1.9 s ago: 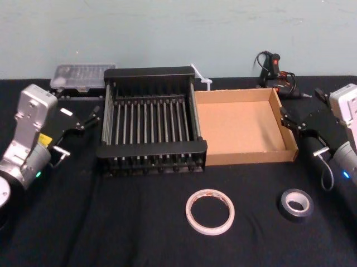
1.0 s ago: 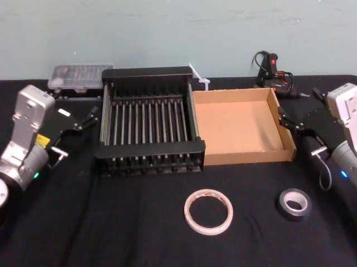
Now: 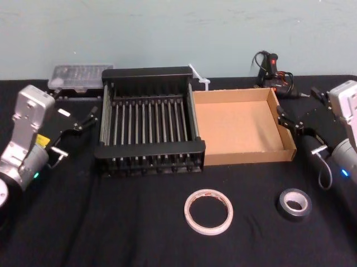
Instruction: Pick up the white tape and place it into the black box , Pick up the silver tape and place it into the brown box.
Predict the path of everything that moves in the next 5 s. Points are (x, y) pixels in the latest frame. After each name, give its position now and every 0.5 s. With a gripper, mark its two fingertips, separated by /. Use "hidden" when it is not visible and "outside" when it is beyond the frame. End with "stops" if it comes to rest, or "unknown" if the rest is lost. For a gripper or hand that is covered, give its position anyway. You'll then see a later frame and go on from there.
silver tape roll: (295, 205) (295, 205) (295, 205) (295, 205) (295, 205) (295, 205) (295, 205) (295, 205) (298, 204) (301, 203) (301, 195)
robot's right gripper: (284, 108)/(317, 92) (299, 114)/(331, 100) (317, 146)/(349, 132) (313, 176)/(343, 161) (302, 194)/(330, 179) (297, 198)/(324, 183) (296, 200)/(323, 186) (297, 199)/(321, 186) (302, 196)/(316, 189) (308, 194)/(313, 191) (308, 188)/(313, 185)

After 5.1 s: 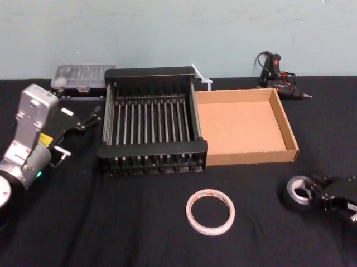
silver tape roll: (301, 192) (292, 161) (275, 138) (267, 131) (266, 141) (270, 139) stops
robot's right gripper: (308, 182)/(313, 179) (300, 153)/(305, 151) (286, 127)/(290, 125) (278, 121)/(283, 119) (275, 122)/(285, 118) (268, 125)/(292, 116) (266, 126)/(294, 114) (254, 149)/(279, 133) (231, 181)/(251, 158) (218, 201)/(236, 174) (213, 211)/(229, 183)

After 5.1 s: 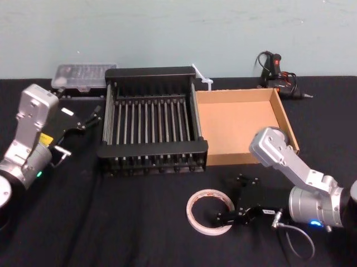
white tape roll: (210, 212) (210, 212) (210, 212) (210, 212) (210, 212) (208, 215) (207, 221) (209, 221) (220, 209) (222, 183) (221, 154)
robot's right gripper: (212, 211)/(228, 184) (210, 212)/(226, 185) (209, 213)/(226, 187) (208, 215)/(225, 188) (209, 214)/(224, 189) (212, 208)/(221, 194) (217, 203)/(219, 199) (217, 202)/(219, 199) (229, 190)/(231, 188) (258, 163)/(261, 160) (255, 132)/(258, 130)

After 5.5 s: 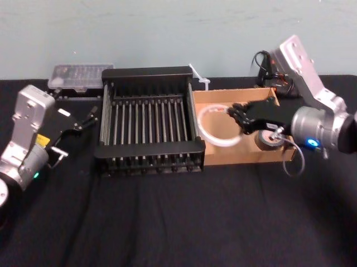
white tape roll: (220, 125) (204, 118) (188, 112) (174, 110) (173, 128) stops
robot's right gripper: (232, 109)/(234, 107) (205, 96)/(208, 93) (186, 91)/(189, 89) (185, 91)/(188, 88) (179, 95)/(191, 84) (175, 99)/(196, 80) (194, 88)/(219, 69) (239, 88)/(270, 70) (269, 118)/(302, 104) (273, 123)/(306, 110) (272, 123)/(305, 109)

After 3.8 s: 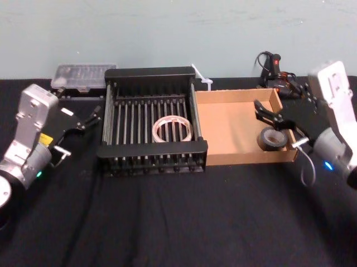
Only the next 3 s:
robot's right gripper: (261, 105)/(294, 89) (274, 123)/(307, 110) stops

